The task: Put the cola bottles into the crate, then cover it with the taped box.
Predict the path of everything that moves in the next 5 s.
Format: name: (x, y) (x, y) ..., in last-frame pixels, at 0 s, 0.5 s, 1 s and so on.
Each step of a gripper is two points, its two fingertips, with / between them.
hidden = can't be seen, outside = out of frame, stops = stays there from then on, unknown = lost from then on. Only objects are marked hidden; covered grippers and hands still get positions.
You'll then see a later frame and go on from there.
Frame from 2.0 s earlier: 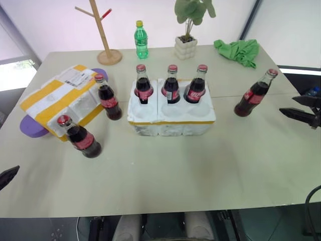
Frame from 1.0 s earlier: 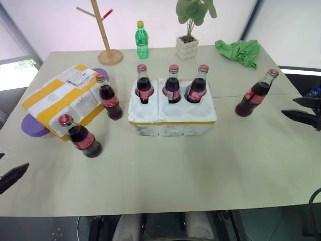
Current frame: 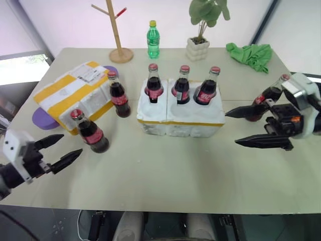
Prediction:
glass cola bottle: (91, 132) (91, 128) (90, 132) (91, 127) (94, 103) (120, 70) (147, 78) (156, 95) (157, 99) stops
glass cola bottle: (266, 99) (265, 98) (265, 98) (266, 99) (270, 100) (269, 100) (273, 101) stops
white foam box with yellow tape: (76, 97) (75, 97) (75, 97) (75, 97) (79, 95) (79, 95) (83, 93) (82, 93) (80, 94) (80, 94) (83, 92)
left gripper: (64, 135)/(83, 149) (78, 125)/(96, 138) (85, 124)/(103, 136) (98, 119)/(113, 132) (104, 97)/(119, 111) (134, 69)/(146, 83) (156, 78)/(168, 90) (161, 91)/(172, 109) (138, 92)/(151, 112) (107, 95)/(124, 114) (84, 91)/(106, 101)
right gripper: (225, 115)/(234, 142) (229, 115)/(241, 143) (231, 116)/(243, 143) (230, 116)/(242, 144) (228, 116)/(238, 144) (226, 118)/(235, 147) (229, 123)/(236, 154) (233, 123)/(240, 156) (233, 119)/(240, 150) (232, 113)/(238, 143) (229, 104)/(236, 130)

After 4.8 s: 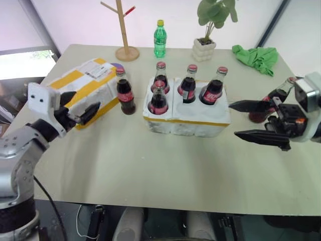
glass cola bottle: (125, 92) (123, 93) (124, 93) (124, 93) (124, 93) (120, 96) (123, 89) (175, 68) (192, 75) (197, 80) (206, 70)
left gripper: (77, 92)/(100, 102) (95, 90)/(115, 98) (109, 91)/(126, 103) (116, 89)/(131, 99) (122, 88)/(135, 96) (122, 92)/(135, 106) (131, 87)/(142, 107) (181, 69)/(191, 85) (195, 74)/(206, 88) (199, 79)/(209, 92) (209, 70)/(220, 83)
right gripper: (228, 106)/(234, 133) (231, 100)/(238, 126) (233, 101)/(241, 128) (220, 103)/(225, 128) (209, 103)/(212, 128) (218, 105)/(220, 129) (228, 106)/(228, 129) (228, 111)/(227, 135) (227, 111)/(224, 134) (226, 110)/(223, 133) (224, 110)/(221, 133)

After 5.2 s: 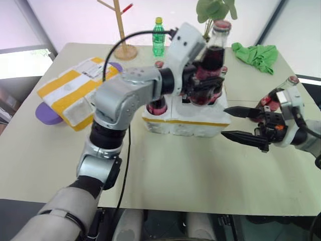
glass cola bottle: (157, 99) (157, 99) (157, 99) (152, 99) (152, 99) (143, 101) (150, 99) (152, 100) (149, 99) stops
glass cola bottle: (209, 66) (206, 80) (198, 87) (188, 98) (185, 99) (179, 102) (181, 101) (183, 101) (180, 101) stops
glass cola bottle: (273, 100) (273, 100) (272, 100) (271, 100) (268, 99) (266, 96) (266, 97) (268, 98) (264, 97) stops
white foam box with yellow tape: (82, 93) (83, 93) (82, 93) (81, 94) (80, 94) (72, 95) (77, 95) (79, 95) (76, 96) stops
left gripper: (214, 67)/(225, 79) (210, 78)/(221, 89) (198, 85)/(210, 96) (190, 88)/(203, 102) (184, 77)/(198, 90) (167, 67)/(188, 79) (174, 37)/(199, 48) (156, 44)/(170, 64) (153, 72)/(160, 98) (156, 77)/(162, 103) (155, 79)/(163, 105)
right gripper: (223, 110)/(221, 133) (223, 111)/(220, 133) (223, 111)/(220, 133) (225, 109)/(222, 131) (229, 105)/(224, 126) (239, 101)/(232, 118) (241, 101)/(234, 118) (264, 101)/(253, 116) (282, 106)/(266, 115) (276, 98)/(258, 103) (265, 96)/(249, 100)

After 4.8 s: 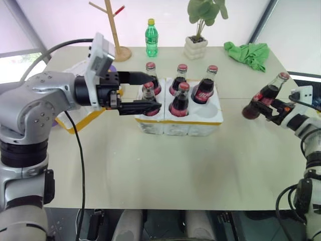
glass cola bottle: (264, 97) (263, 96) (253, 83) (243, 70) (222, 83) (210, 95) (207, 100) (208, 101) (208, 101) (206, 101) (205, 100)
left gripper: (154, 78)/(162, 104) (156, 79)/(164, 105) (152, 82)/(161, 107) (148, 86)/(158, 109) (148, 85)/(158, 109) (146, 83)/(157, 106) (137, 84)/(148, 107) (92, 97)/(108, 118) (44, 112)/(64, 131) (38, 114)/(54, 131) (41, 109)/(51, 122)
right gripper: (267, 97)/(250, 102) (261, 94)/(247, 97) (247, 82)/(234, 90) (234, 71)/(221, 82) (215, 83)/(203, 96) (206, 90)/(195, 106) (207, 88)/(196, 107) (231, 72)/(223, 93) (241, 72)/(239, 95) (240, 76)/(241, 101) (242, 74)/(242, 100)

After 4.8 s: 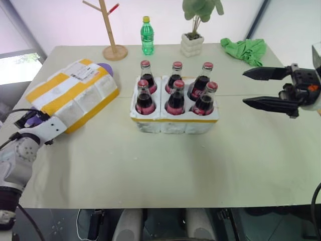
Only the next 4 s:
white foam box with yellow tape: (71, 96) (68, 92) (64, 80) (93, 43) (157, 44) (178, 72) (178, 82) (177, 84) (175, 84)
left gripper: (43, 111)/(54, 126) (39, 106)/(47, 117) (31, 94)/(37, 102) (44, 56)/(50, 66) (98, 46)/(101, 56) (122, 62)/(122, 73) (125, 75)/(125, 86) (110, 81)/(118, 102) (83, 89)/(103, 110)
right gripper: (242, 74)/(242, 100) (243, 74)/(241, 100) (244, 76)/(242, 100) (254, 82)/(250, 104) (261, 83)/(255, 104) (259, 82)/(253, 102) (258, 82)/(252, 101) (256, 86)/(250, 105) (254, 93)/(248, 110)

